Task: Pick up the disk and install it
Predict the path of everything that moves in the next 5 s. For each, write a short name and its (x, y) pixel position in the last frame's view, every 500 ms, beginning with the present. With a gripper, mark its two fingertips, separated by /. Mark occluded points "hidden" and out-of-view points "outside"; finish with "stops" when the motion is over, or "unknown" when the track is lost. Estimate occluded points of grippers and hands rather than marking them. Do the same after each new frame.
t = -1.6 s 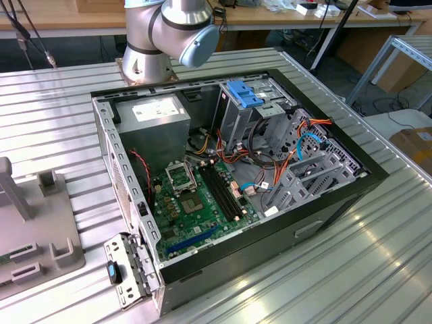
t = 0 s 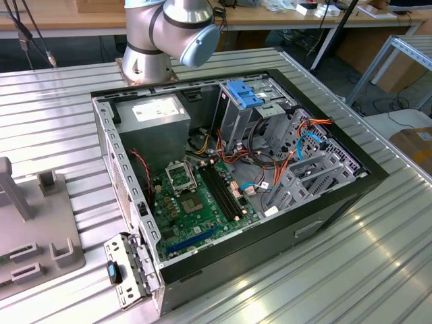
hard disk in blue caddy: hidden hidden (1, 113) (1, 109) (2, 106) (2, 102) (3, 97) (6, 87) (9, 75) (13, 66) (17, 58)

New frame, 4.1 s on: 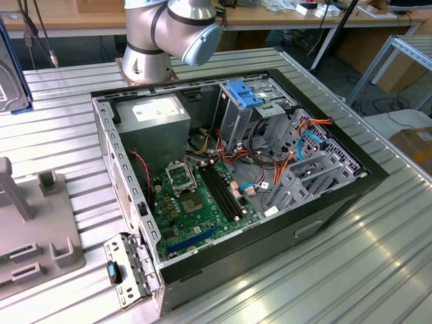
hard disk in blue caddy: (9, 73) (14, 64) (19, 57) (24, 54) (28, 53) (32, 52) (35, 52) (43, 52) (54, 51) (71, 50) (83, 49)
black robot gripper: outside outside outside outside outside outside outside outside (21, 21)/(24, 12) (42, 20)/(45, 12) (57, 20)/(59, 11)

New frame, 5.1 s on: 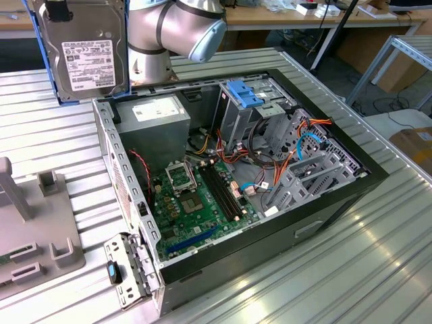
hard disk in blue caddy: (86, 49) (102, 48) (118, 47) (136, 45) (146, 44) (154, 43) (164, 51) (175, 63) (182, 73) (189, 82) (196, 92)
black robot gripper: (60, 20)/(61, 11) (79, 19)/(80, 10) (99, 19)/(98, 10) (120, 18)/(119, 9) (130, 18)/(128, 9) (141, 18)/(138, 9) (152, 25)/(149, 16) (163, 38)/(159, 28) (171, 49)/(166, 39) (179, 60)/(174, 49) (187, 72)/(181, 60)

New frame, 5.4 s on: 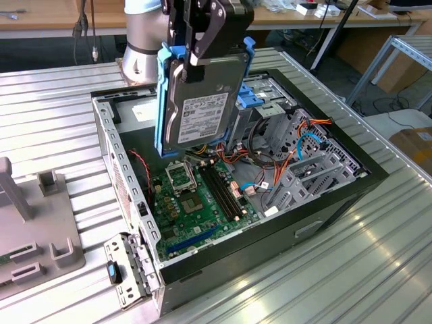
hard disk in blue caddy: (202, 100) (211, 105) (221, 110) (228, 109) (232, 110) (237, 116) (241, 118) (245, 117) (249, 117) (252, 115) (259, 114)
black robot gripper: (194, 80)/(187, 68) (205, 87)/(197, 74) (215, 93)/(207, 80) (225, 92)/(216, 79) (229, 93)/(220, 80) (234, 101)/(225, 88) (239, 104)/(229, 90) (244, 103)/(234, 90) (248, 103)/(238, 89) (252, 101)/(242, 88) (261, 100)/(250, 86)

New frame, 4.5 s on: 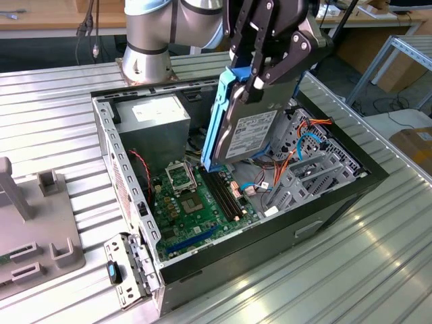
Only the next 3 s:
hard disk in blue caddy: (252, 115) (259, 114) (262, 113) (264, 112) (268, 111) (272, 110) (277, 110)
black robot gripper: (252, 101)/(242, 88) (261, 100)/(250, 86) (265, 99)/(254, 85) (267, 99)/(256, 85) (272, 97)/(261, 84) (278, 96)/(266, 83) (283, 95)/(272, 82)

